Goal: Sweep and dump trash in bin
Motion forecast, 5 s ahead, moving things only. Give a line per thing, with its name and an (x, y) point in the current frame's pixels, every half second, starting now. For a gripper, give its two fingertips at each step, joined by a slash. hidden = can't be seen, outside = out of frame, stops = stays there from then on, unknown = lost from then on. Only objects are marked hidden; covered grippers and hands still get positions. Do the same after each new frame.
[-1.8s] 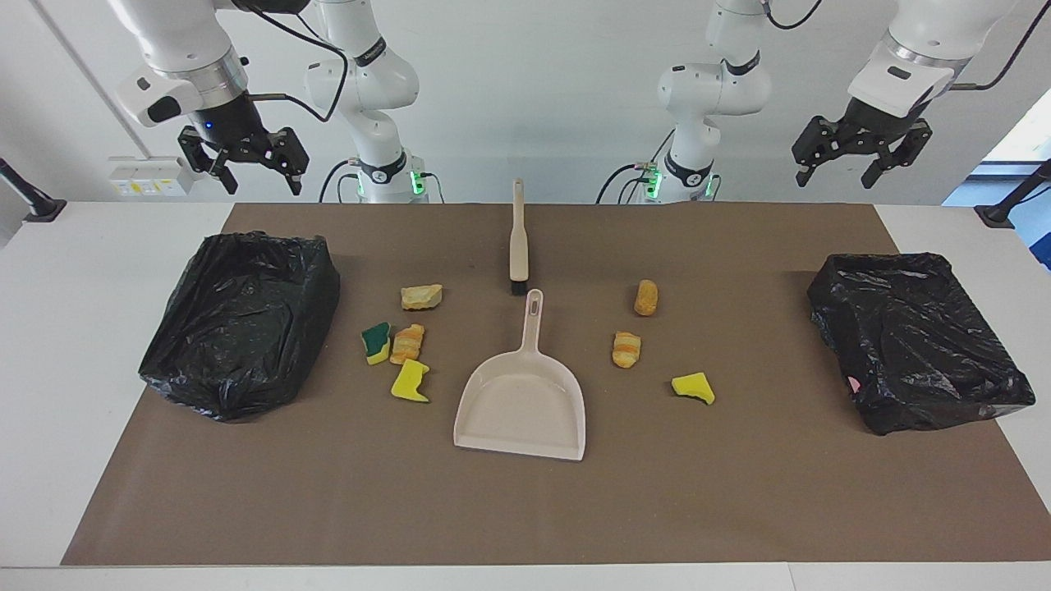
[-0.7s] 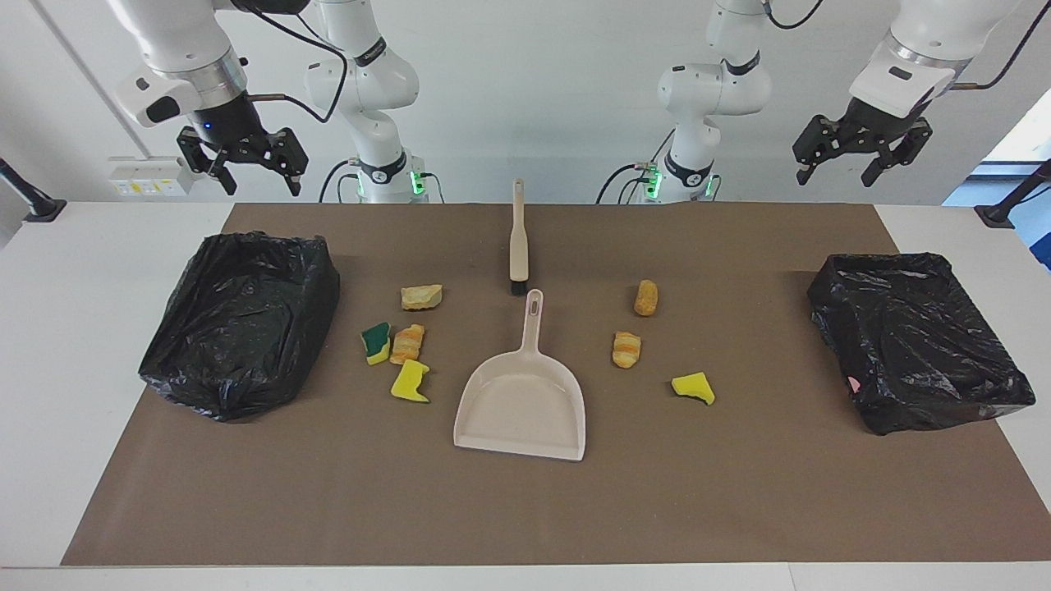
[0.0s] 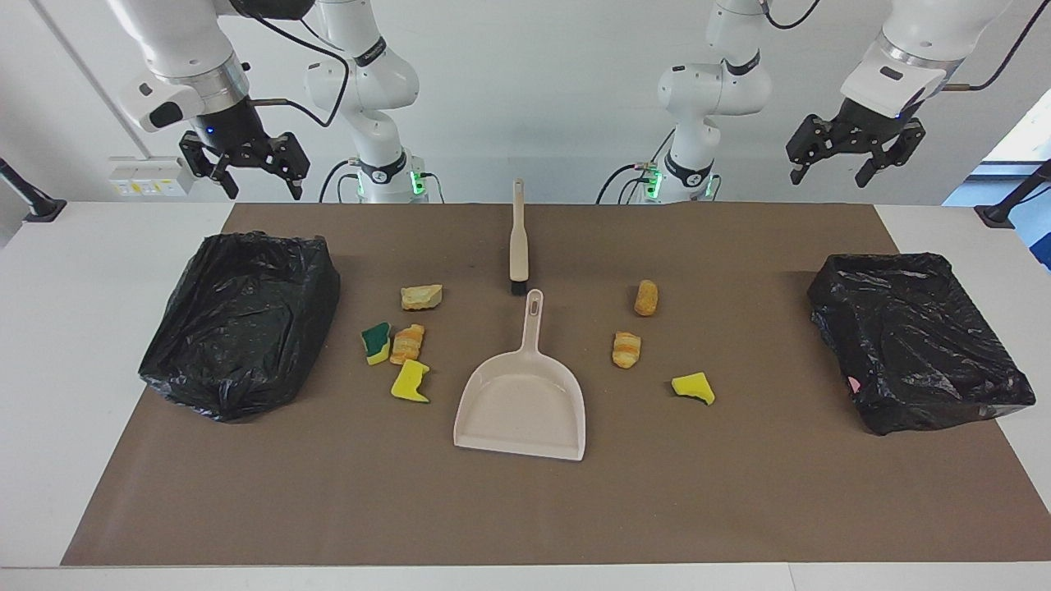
beige dustpan: (522, 397) (522, 397) (522, 397) (522, 397) (522, 397) (522, 397) (522, 397) (521, 399) (508, 392) (488, 371) (478, 356)
robot's left gripper: (794, 180)/(854, 182) (770, 175)/(831, 179) (709, 175)/(765, 184) (626, 195)/(675, 203) (577, 204)/(620, 212) (539, 210)/(579, 216) (514, 207)/(552, 213) (505, 208)/(542, 215) (505, 211)/(533, 216) stops
robot's right gripper: (237, 199)/(297, 200) (309, 246)/(368, 247) (393, 312)/(446, 314) (454, 329)/(502, 332) (493, 330)/(539, 333) (510, 327)/(556, 328) (520, 329)/(548, 330) (518, 336)/(533, 335) (477, 327)/(492, 320) (426, 323)/(438, 311) (398, 333)/(405, 319)

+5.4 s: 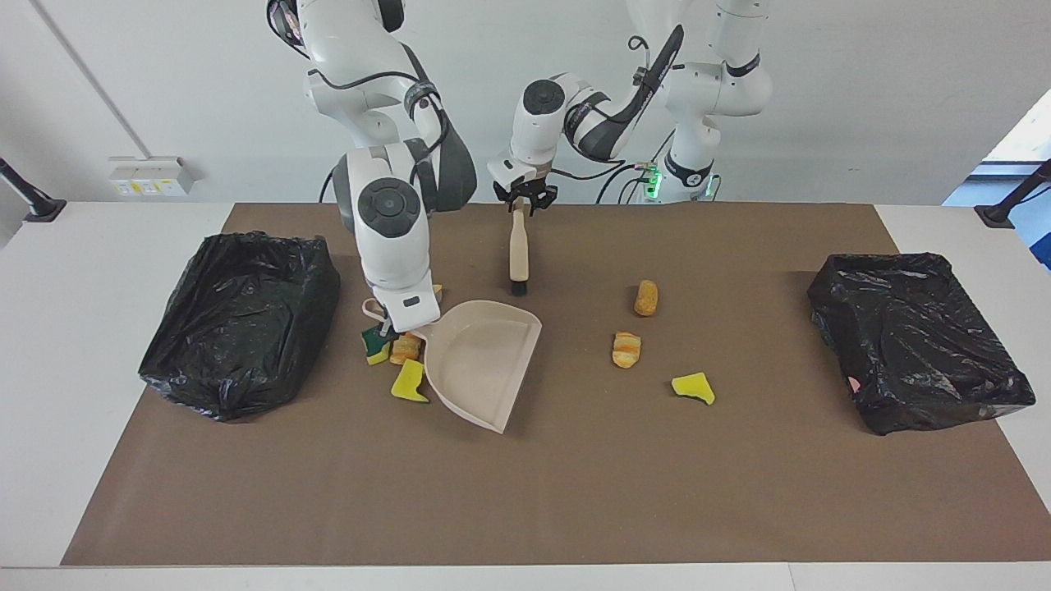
beige dustpan: (475, 356) (483, 337) (498, 330) (523, 322) (549, 316) (559, 317) stops
beige hand brush with black bristles: (519, 243) (547, 252) (598, 268) (666, 297) (743, 351) (734, 376) (680, 352) (639, 315) (631, 287) (664, 262) (679, 254)
yellow sponge piece with green backing: (693, 387) (693, 387) (693, 387) (693, 387) (693, 387) (683, 382) (645, 360) (601, 333) (597, 321) (642, 307) (655, 302)
striped croissant piece: (626, 350) (626, 350) (626, 350) (626, 350) (626, 350) (626, 349) (620, 345) (583, 324) (564, 318) stops
robot's left gripper: (516, 211)/(526, 213) (547, 216)/(558, 218) (624, 233)/(636, 235) (689, 258)/(701, 261) (755, 313)/(768, 317) (753, 338)/(765, 344) (703, 310)/(713, 318) (655, 273)/(665, 280) (650, 237)/(661, 243) (667, 214)/(679, 215) (670, 209)/(681, 207)
robot's right gripper: (392, 333)/(398, 318) (410, 327)/(414, 312) (438, 316)/(442, 302) (466, 305)/(470, 291) (487, 303)/(490, 290) (497, 306)/(499, 293) stops

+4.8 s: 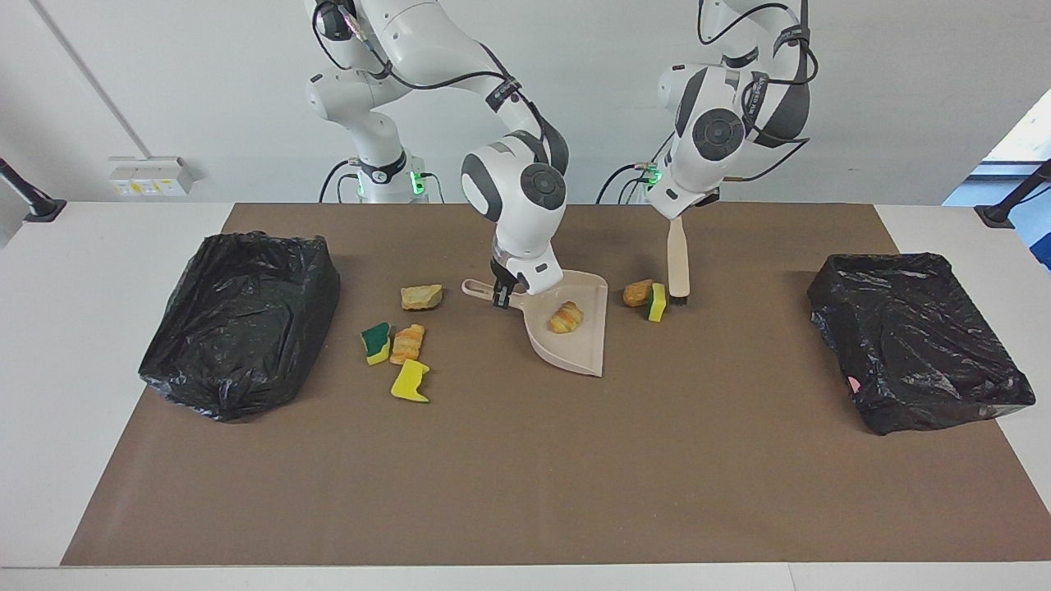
beige dustpan: (560, 317) (560, 317) (560, 314) (560, 314) (560, 314) (560, 314) (560, 314) (560, 314) (560, 314) (552, 314) (522, 315)
beige hand brush with black bristles: (677, 254) (681, 253) (665, 281) (642, 286) (617, 288) (591, 286) (583, 277) (590, 263) (599, 245) (593, 226) (567, 212)
yellow sponge piece with green backing: (655, 302) (655, 302) (652, 304) (626, 319) (607, 327) (594, 331) (589, 333) (591, 333) (593, 333) (585, 335) (556, 340)
striped croissant piece: (565, 318) (565, 318) (565, 312) (559, 313) (555, 316) (552, 321) (550, 323) (550, 323) (550, 323) (542, 325) (510, 328)
brown oval nugget: (637, 292) (637, 292) (636, 294) (606, 300) (586, 304) (574, 308) (571, 311) (576, 311) (580, 312) (574, 313) (545, 317)
robot's left gripper: (670, 209)/(682, 209) (659, 217)/(670, 215) (634, 250)/(644, 247) (609, 254)/(620, 252) (575, 255)/(586, 254) (570, 249)/(581, 250) (567, 234)/(578, 235) (570, 226)/(581, 227) (592, 202)/(603, 202) (582, 186)/(592, 185) (551, 178)/(562, 178)
robot's right gripper: (497, 306)/(500, 293) (497, 306)/(500, 293) (498, 306)/(499, 293) (497, 306)/(499, 293) (497, 306)/(499, 293) (497, 306)/(499, 293) (497, 306)/(499, 293) (497, 306)/(499, 293) (497, 306)/(499, 293) (495, 307)/(497, 294) (450, 306)/(454, 292)

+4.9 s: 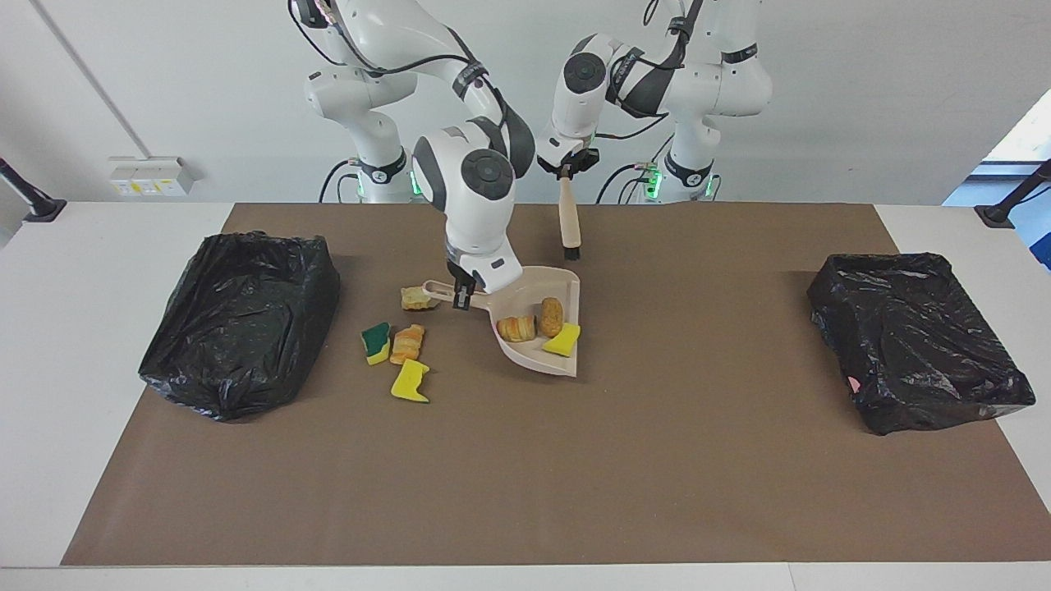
beige dustpan: (527, 315) (488, 315) (370, 322) (312, 317) (186, 296) (179, 299) (162, 292) (155, 289) (132, 279) (150, 267) (229, 285)
yellow sponge piece with green backing: (562, 340) (519, 341) (395, 355) (335, 350) (209, 327) (205, 328) (201, 324) (209, 335) (224, 346) stops
striped croissant piece: (516, 328) (473, 327) (354, 335) (296, 330) (167, 306) (161, 309) (157, 303) (188, 310) (243, 305) (256, 300) hidden
brown oval nugget: (550, 317) (509, 315) (391, 325) (334, 320) (206, 299) (200, 302) (198, 297) (237, 302) (279, 302) stops
robot's left gripper: (555, 178)/(565, 178) (547, 181)/(556, 181) (545, 186)/(555, 186) (545, 187)/(558, 186) (542, 188)/(567, 190) (541, 198)/(578, 204) (577, 205)/(620, 211) (642, 212)/(692, 216) (740, 206)/(795, 209) (787, 187)/(846, 190) (799, 177)/(858, 180)
robot's right gripper: (459, 307)/(462, 293) (382, 300)/(388, 286) (286, 300)/(296, 285) (173, 280)/(184, 265) (94, 264)/(106, 250) (78, 268)/(89, 253) (61, 260)/(72, 246) (56, 257)/(67, 242) (31, 246)/(43, 231) (36, 207)/(52, 194) (150, 222)/(168, 212)

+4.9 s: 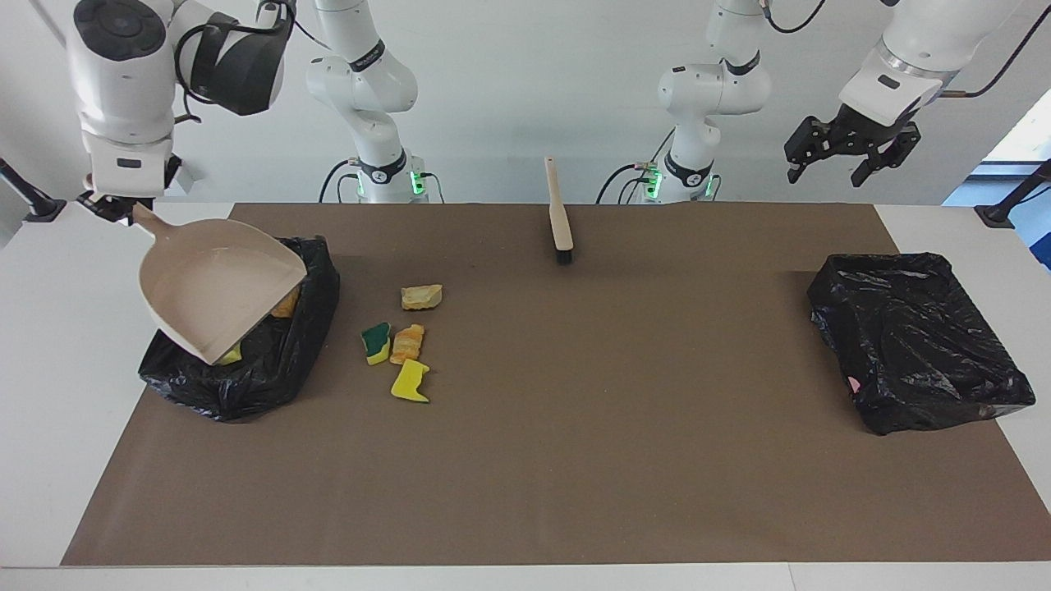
beige dustpan: (213, 282) (335, 304) (427, 341) (486, 361) (556, 380) (576, 385) stops
robot's left gripper: (799, 178)/(858, 180) (807, 178)/(866, 180) (808, 178)/(867, 180) (805, 178)/(864, 180) (805, 178)/(864, 180) (805, 178)/(865, 180) (806, 178)/(865, 180) (809, 191)/(869, 193) (747, 249)/(805, 254) (649, 289)/(702, 295) (578, 315)/(626, 317)
robot's right gripper: (132, 221)/(150, 209) (277, 233)/(296, 226) (386, 269)/(403, 265) (467, 289)/(483, 287) (541, 310)/(557, 309) (564, 318)/(579, 317) (565, 317)/(585, 317) (552, 300)/(598, 297) (522, 236)/(569, 234) (514, 184)/(558, 180) (521, 171)/(561, 168)

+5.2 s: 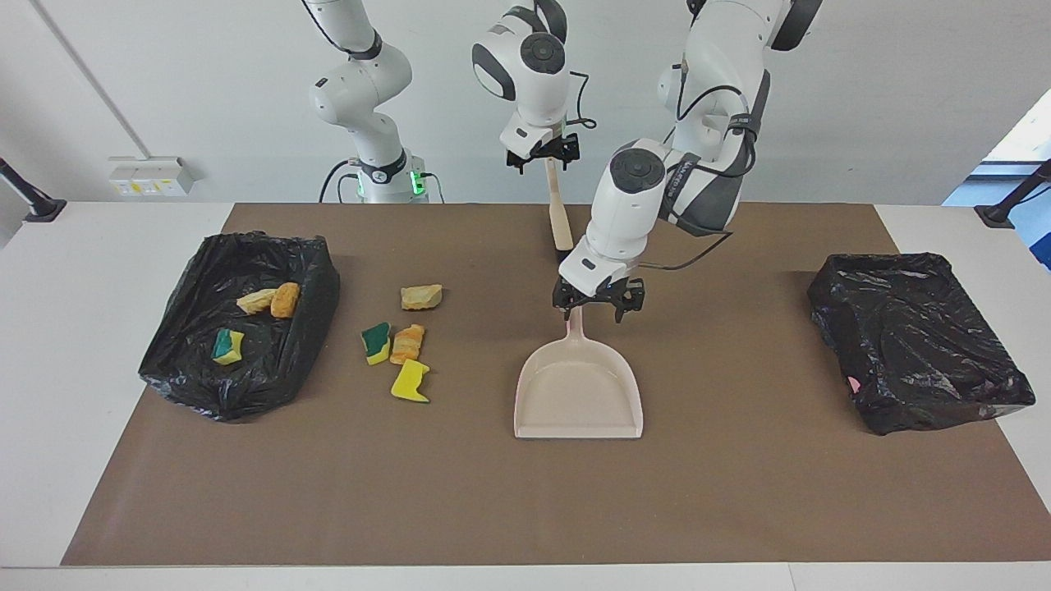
beige dustpan: (578, 386) (578, 386) (578, 386) (579, 385) (586, 379) (587, 372) (588, 367) (573, 331) (556, 308) (551, 303) (552, 300)
beige hand brush with black bristles: (558, 218) (558, 218) (558, 218) (557, 218) (546, 211) (493, 214) (462, 229) (389, 279) (376, 298) (424, 288) (487, 271)
green and yellow sponge piece: (376, 341) (376, 341) (376, 341) (376, 341) (376, 341) (376, 341) (376, 341) (376, 341) (377, 343) (415, 330) (477, 309)
striped croissant piece: (407, 343) (407, 343) (407, 343) (407, 343) (407, 343) (407, 343) (407, 343) (407, 343) (407, 343) (446, 337) (513, 325)
pale bread chunk: (420, 297) (420, 297) (420, 297) (420, 297) (420, 297) (420, 297) (420, 297) (420, 297) (420, 297) (443, 290) (492, 274)
robot's left gripper: (568, 319)/(614, 321) (556, 331)/(600, 332) (558, 333)/(598, 334) (569, 334)/(585, 335) (587, 328)/(602, 330) (609, 324)/(623, 331) (633, 326)/(643, 337) (615, 301)/(622, 313) (598, 283)/(603, 294) stops
robot's right gripper: (524, 172)/(563, 168) (535, 182)/(572, 180) (539, 182)/(567, 181) (548, 183)/(558, 183) (546, 177)/(556, 177) (496, 167)/(507, 168) (423, 207)/(435, 208) (367, 235)/(379, 237) (357, 253)/(369, 253) (399, 246)/(410, 244) (471, 225)/(482, 222)

